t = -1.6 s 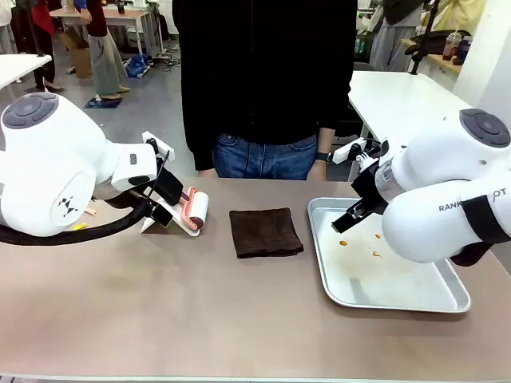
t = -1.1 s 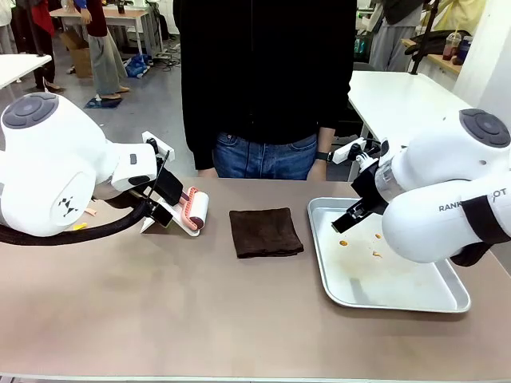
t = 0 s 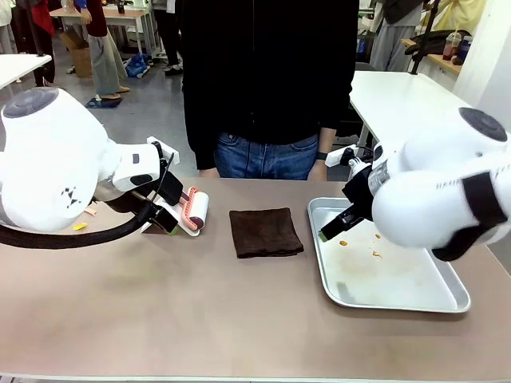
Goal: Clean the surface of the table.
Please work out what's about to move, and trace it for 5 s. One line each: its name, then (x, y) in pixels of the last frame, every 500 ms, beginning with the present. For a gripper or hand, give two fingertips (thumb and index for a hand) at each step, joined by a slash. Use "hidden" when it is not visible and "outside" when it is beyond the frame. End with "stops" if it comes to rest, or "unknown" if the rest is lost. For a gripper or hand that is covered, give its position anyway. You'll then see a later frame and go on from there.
robot's left gripper: (170, 231)/(143, 214) (156, 186)/(135, 190) (51, 107)/(57, 136) (56, 119)/(60, 148) (64, 115)/(66, 145) (62, 117)/(61, 147) (111, 126)/(99, 151) (144, 154)/(127, 174) (158, 159)/(141, 181) stops
robot's right gripper: (350, 218)/(324, 234) (377, 241)/(351, 230) (430, 200)/(424, 159) outside outside (489, 164)/(497, 120) (384, 174)/(366, 146) (323, 223)/(297, 214) (312, 226)/(284, 220) (311, 225)/(281, 221) (309, 233)/(276, 227)

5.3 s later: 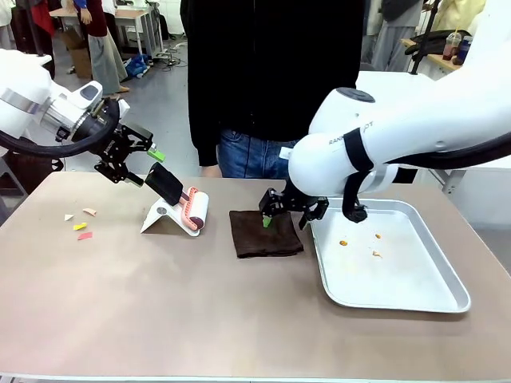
lint roller with black handle: (180, 197) (180, 197) (180, 197) (180, 197) (181, 196) (181, 195) (181, 193) (182, 186) (187, 166) (146, 136) (54, 156)
dark brown cloth: (265, 233) (265, 233) (265, 233) (265, 233) (265, 233) (266, 232) (265, 232) (262, 230) (261, 204) (290, 193) (360, 175)
robot's left gripper: (163, 162)/(144, 184) (172, 166)/(152, 188) (174, 168)/(154, 190) (178, 169)/(157, 191) (170, 185)/(169, 186) (171, 184)/(168, 186) (168, 181)/(163, 186) (168, 175)/(163, 180) (172, 155)/(169, 162) (136, 128)/(136, 137) (12, 144)/(17, 154)
robot's right gripper: (299, 228)/(266, 224) (295, 235)/(262, 232) (297, 233)/(264, 231) (296, 230)/(263, 228) (279, 232)/(275, 232) (280, 229)/(272, 229) (278, 229)/(274, 229) (274, 225)/(270, 224) (263, 195)/(260, 192) (291, 177)/(291, 172) (363, 166)/(363, 161)

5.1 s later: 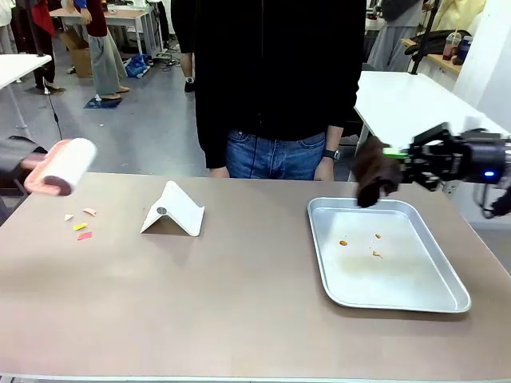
lint roller with black handle: (34, 162) (22, 170) (10, 177) (0, 184) stops
dark brown cloth: (375, 171) (398, 184) (420, 198) (438, 208) (438, 208) (438, 208) (438, 208) (431, 211) (420, 228) (408, 245) (388, 251)
hand on the left: (228, 188)/(222, 199) (228, 188)/(221, 199) (227, 188)/(220, 199) (226, 188)/(219, 199) (224, 188)/(217, 199) (224, 188)/(217, 199) (223, 189)/(217, 200) (222, 189)/(216, 200) (221, 189)/(215, 200) stops
hand on the right: (315, 184)/(319, 195) (314, 184)/(318, 195) (313, 184)/(317, 195) (311, 178)/(315, 189) (306, 145)/(307, 159) (324, 154)/(343, 175) (328, 156)/(349, 179) (326, 156)/(348, 179) (325, 156)/(347, 179) (324, 157)/(346, 179) (319, 157)/(342, 180)
robot's right gripper: (384, 159)/(385, 154) (443, 185)/(443, 180) (446, 197)/(447, 192) (446, 197)/(447, 193) (446, 197)/(447, 193) (446, 197)/(447, 193) (446, 197)/(447, 193) (438, 198)/(436, 195) (422, 215)/(417, 214) (413, 236)/(408, 235) (378, 242)/(374, 241)

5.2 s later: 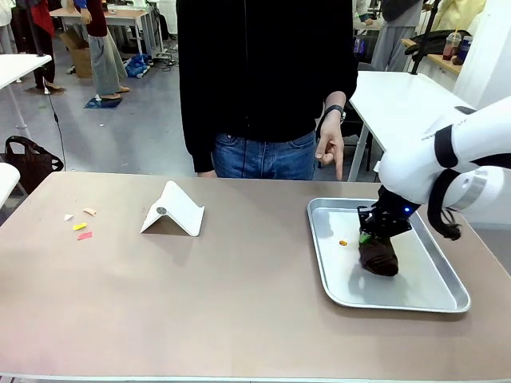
dark brown cloth: (378, 251) (349, 249) (345, 248) (368, 246) (390, 243) (385, 232) (385, 209) (407, 185) (403, 189) stops
hand on the left: (216, 191)/(210, 202) (212, 192)/(206, 203) outside outside (218, 193)/(211, 204) (233, 190)/(227, 201) (240, 188)/(234, 199) (243, 186)/(236, 197) (231, 188)/(224, 199) (224, 189)/(217, 201) (224, 190)/(217, 201)
hand on the right: (317, 156)/(339, 180) (308, 164)/(308, 175) (311, 186)/(316, 196) (311, 189)/(315, 200) (313, 187)/(317, 198) (321, 186)/(325, 197) (328, 186)/(332, 197) (329, 185)/(333, 196) (319, 186)/(323, 197) (312, 186)/(316, 197) (311, 186)/(315, 197)
robot's right gripper: (366, 242)/(362, 241) (330, 240)/(326, 239) (330, 241)/(326, 240) (362, 236)/(358, 235) (393, 231)/(389, 229) (381, 215)/(378, 213) (388, 200)/(388, 196) (413, 174)/(415, 170) (406, 178)/(408, 174) stops

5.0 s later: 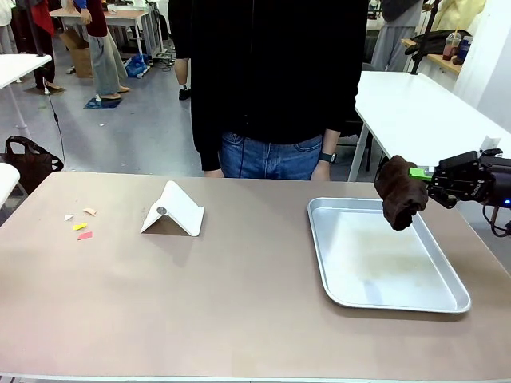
lint roller with black handle: (0, 184) (0, 207) (11, 220) (15, 221) (17, 219) (35, 215) (52, 212) (69, 208) (70, 198) (34, 189) (0, 200)
robot's left gripper: outside outside outside outside outside (9, 209)/(6, 217) (39, 201)/(36, 209) (59, 198)/(57, 206) (55, 194)/(53, 201) outside outside

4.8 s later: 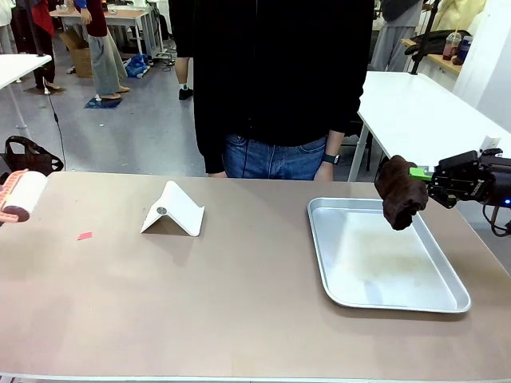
lint roller with black handle: (0, 193) (0, 211) (4, 213) (23, 221) (39, 223) (55, 221) (58, 216) (35, 211) (11, 207) (4, 211) (1, 218)
yellow paper scrap: hidden hidden hidden hidden (62, 224) (81, 221) hidden hidden hidden hidden hidden
pink paper scrap: (85, 235) (85, 235) (85, 235) (85, 235) (85, 235) (85, 235) hidden hidden (29, 208) (19, 213) (7, 219)
robot's left gripper: outside outside outside outside (7, 217)/(3, 224) (31, 215)/(28, 222) (55, 211)/(52, 218) (51, 193)/(50, 200) outside outside outside

